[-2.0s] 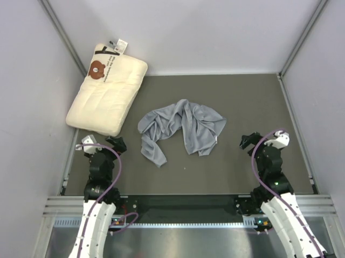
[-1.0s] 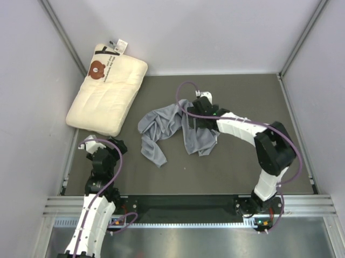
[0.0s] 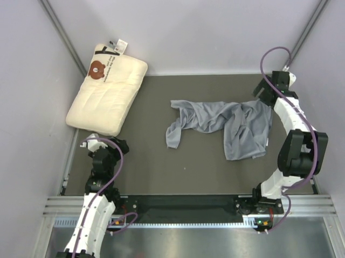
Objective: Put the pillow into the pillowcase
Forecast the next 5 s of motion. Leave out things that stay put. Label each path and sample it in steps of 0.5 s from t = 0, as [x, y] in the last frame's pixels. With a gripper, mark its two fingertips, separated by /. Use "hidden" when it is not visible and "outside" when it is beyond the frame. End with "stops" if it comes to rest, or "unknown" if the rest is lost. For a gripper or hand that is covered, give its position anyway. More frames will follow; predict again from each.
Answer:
grey pillowcase: [226, 124] [226, 124] [224, 125] [212, 127] [204, 129] [197, 135] [197, 135] [197, 135] [197, 135] [197, 143] [199, 147]
robot's left gripper: [111, 151]/[125, 141] [142, 146]/[157, 143] [168, 139]/[177, 138] [149, 114]/[149, 114] [134, 124]/[134, 124] [120, 140]/[135, 132] [128, 140]/[142, 133] [128, 138]/[142, 132] [128, 138]/[142, 131] [128, 137]/[142, 131] [134, 139]/[150, 134]
robot's right gripper: [255, 95]/[270, 105] [233, 111]/[248, 117] [231, 131]/[245, 136] [229, 146]/[233, 148] [250, 147]/[250, 147] [241, 135]/[255, 142] [193, 116]/[206, 113] [190, 129]/[201, 125] [193, 129]/[193, 129] [181, 167]/[184, 161] [203, 130]/[219, 128]

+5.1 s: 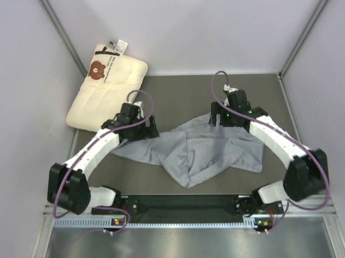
grey pillowcase: [199, 147] [199, 147] [209, 144] [226, 138] [226, 138] [226, 138] [226, 138] [221, 139] [216, 141] [216, 141] [213, 143]
robot's left gripper: [142, 139]/[159, 136] [156, 133]/[173, 135] [158, 143]/[158, 143] [160, 143]/[174, 145] [198, 133]/[211, 137] [206, 131]/[212, 133] [192, 132]/[192, 132] [132, 152]/[143, 150] [134, 148]/[154, 146] [154, 144]/[172, 145] [165, 136]/[166, 136]
robot's right gripper: [210, 123]/[227, 123] [208, 111]/[225, 113] [226, 113]/[226, 113] [256, 96]/[268, 105] [256, 107]/[269, 117] [262, 104]/[274, 115] [258, 104]/[269, 114] [234, 115]/[247, 122] [236, 122]/[251, 129] [237, 130]/[255, 136] [234, 139]/[234, 139]

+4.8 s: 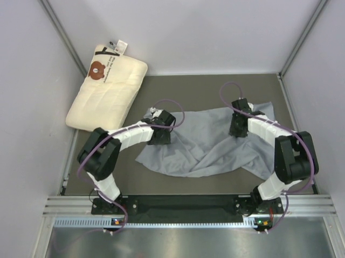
grey pillowcase: [215, 141] [208, 147] [196, 151] [196, 151] [197, 150] [198, 148] [221, 138] [220, 137] [209, 135] [201, 121] [201, 121]
robot's left gripper: [154, 143]/[165, 142] [171, 114]/[171, 114] [185, 101]/[198, 100] [150, 114]/[169, 113] [144, 142]/[162, 141] [151, 157]/[168, 157] [168, 163]/[186, 165] [179, 157]/[181, 157] [155, 122]/[155, 122] [151, 94]/[166, 92] [140, 132]/[156, 130]
robot's right gripper: [232, 135]/[237, 136] [215, 149]/[215, 149] [180, 154]/[196, 146] [192, 117]/[209, 114] [191, 100]/[206, 102] [205, 101]/[205, 101] [267, 104]/[267, 104] [263, 106]/[263, 106] [277, 112]/[277, 112] [271, 90]/[280, 104] [212, 113]/[225, 115]

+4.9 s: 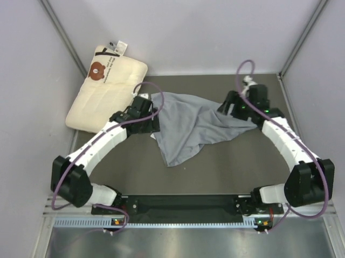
cream pillow with bear print: [107, 94] [107, 94] [107, 94] [107, 94] [107, 94] [107, 94] [107, 94] [107, 94] [106, 94] [114, 98] [124, 104]
robot's left gripper: [141, 130]/[157, 128] [118, 133]/[131, 126] [110, 134]/[122, 124] [108, 134]/[120, 125] [104, 133]/[117, 124] [102, 134]/[115, 124] [101, 137]/[115, 126] [103, 139]/[114, 128] [119, 133]/[120, 132] [136, 124]/[136, 124] [149, 101]/[163, 92]
robot's right gripper: [218, 110]/[231, 114] [177, 146]/[188, 142] [163, 150]/[173, 145] [167, 158]/[177, 152] [163, 149]/[173, 143] [160, 153]/[169, 147] [165, 156]/[170, 152] [173, 148]/[173, 148] [176, 139]/[176, 139] [176, 138]/[176, 138] [181, 134]/[181, 134]

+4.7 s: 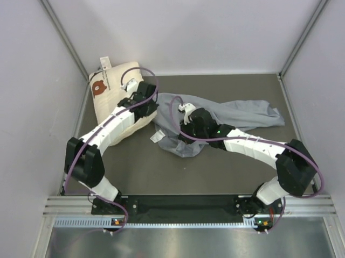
cream pillow with bear print: [121, 103] [126, 105] [130, 106] [128, 107] [122, 110] [122, 113] [123, 115] [127, 115] [130, 115] [134, 113] [138, 109]
grey pillowcase: [203, 119] [204, 119] [204, 119] [204, 120] [204, 121] [204, 121] [204, 121] [205, 121] [207, 120] [210, 118] [212, 114]
robot's left gripper: [152, 108]/[152, 108] [128, 105]/[144, 96] [99, 142]/[113, 128] [119, 139]/[122, 135] [99, 132]/[99, 132] [101, 137]/[102, 137] [112, 140]/[113, 140] [126, 139]/[126, 138] [138, 139]/[139, 139] [165, 136]/[165, 136] [169, 123]/[170, 123]
robot's right gripper: [179, 137]/[179, 137] [183, 134]/[183, 133] [186, 139]/[187, 139] [182, 141]/[190, 138] [168, 134]/[180, 127] [172, 143]/[177, 139] [171, 137]/[173, 136] [171, 128]/[171, 128] [169, 124]/[169, 124] [170, 125]/[170, 125] [177, 128]/[177, 128]

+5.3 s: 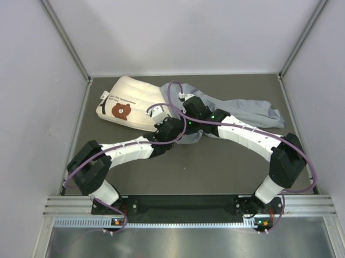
cream pillow with bear print: [140, 107] [143, 108] [144, 109] [146, 110] [146, 111] [146, 113] [146, 115] [153, 121] [166, 125] [169, 128] [171, 140]
grey pillowcase: [214, 112] [215, 113] [216, 115] [216, 115] [215, 115] [215, 114] [216, 115] [221, 116] [226, 114] [229, 116] [230, 122]
robot's left gripper: [175, 124]/[175, 124] [179, 129]/[182, 127] [147, 131]/[160, 123] [122, 134]/[134, 122] [132, 124]/[132, 124] [135, 125]/[135, 125] [136, 128]/[136, 128] [156, 135]/[156, 135] [176, 127]/[176, 127] [187, 130]/[187, 130] [178, 117]/[191, 113]
robot's right gripper: [181, 131]/[181, 131] [180, 116]/[180, 116] [178, 119]/[178, 119] [177, 122]/[178, 122] [180, 136]/[190, 134] [183, 146]/[198, 142] [193, 145]/[193, 145] [179, 144]/[179, 144] [175, 119]/[175, 119] [191, 133]/[191, 133] [194, 117]/[194, 117]

